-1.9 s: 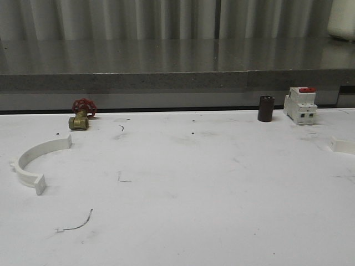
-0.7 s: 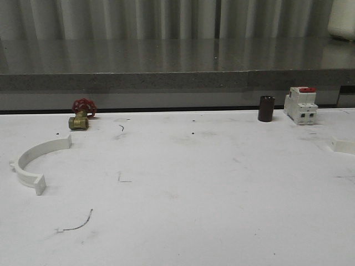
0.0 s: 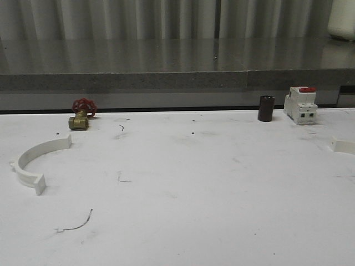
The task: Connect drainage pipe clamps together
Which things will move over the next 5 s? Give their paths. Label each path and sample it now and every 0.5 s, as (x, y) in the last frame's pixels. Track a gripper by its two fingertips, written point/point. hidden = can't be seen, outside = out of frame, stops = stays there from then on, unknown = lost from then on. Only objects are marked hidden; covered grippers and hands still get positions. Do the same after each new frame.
white half-ring pipe clamp: (39, 163) (39, 163) (39, 163) (39, 163) (39, 163) (39, 163) (40, 163) (104, 134) (186, 146) (196, 153) (197, 157)
robot's left gripper: outside outside outside outside outside/(24, 157) (7, 168)/(31, 169) (18, 165)/(28, 166) (80, 140)/(89, 140) (163, 142)/(173, 143) (171, 151)/(181, 152) (170, 154)/(180, 155)

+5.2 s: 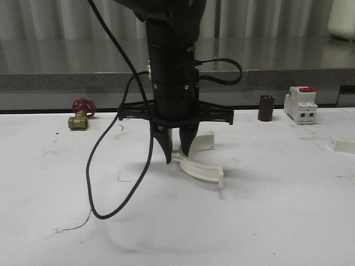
white half-ring pipe clamp: (197, 159) (199, 163) (200, 167) stops
robot's left gripper: (172, 157)/(182, 158) (171, 164)/(187, 165) (170, 88)/(192, 92) outside outside outside outside stops

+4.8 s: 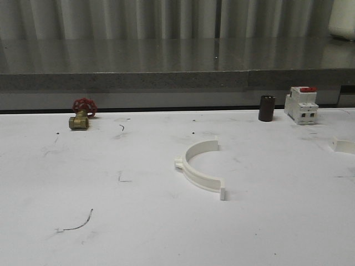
white half-ring pipe clamp: (345, 146) (349, 146) (329, 147) (297, 150) (265, 153) (246, 158) (245, 163) (243, 163) (243, 166) stops
robot's right gripper: outside outside (345, 148)/outside (266, 130)/(280, 132) (259, 155)/(274, 156) (258, 160)/(272, 162) (258, 163)/(272, 165) (255, 165)/(269, 167) (254, 167)/(270, 169) (249, 147)/(270, 150) (271, 46)/(293, 48)

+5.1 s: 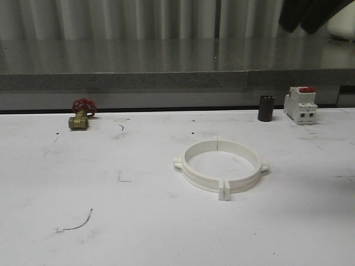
robot's right gripper: (287, 26)/(311, 28) outside outside outside outside stops

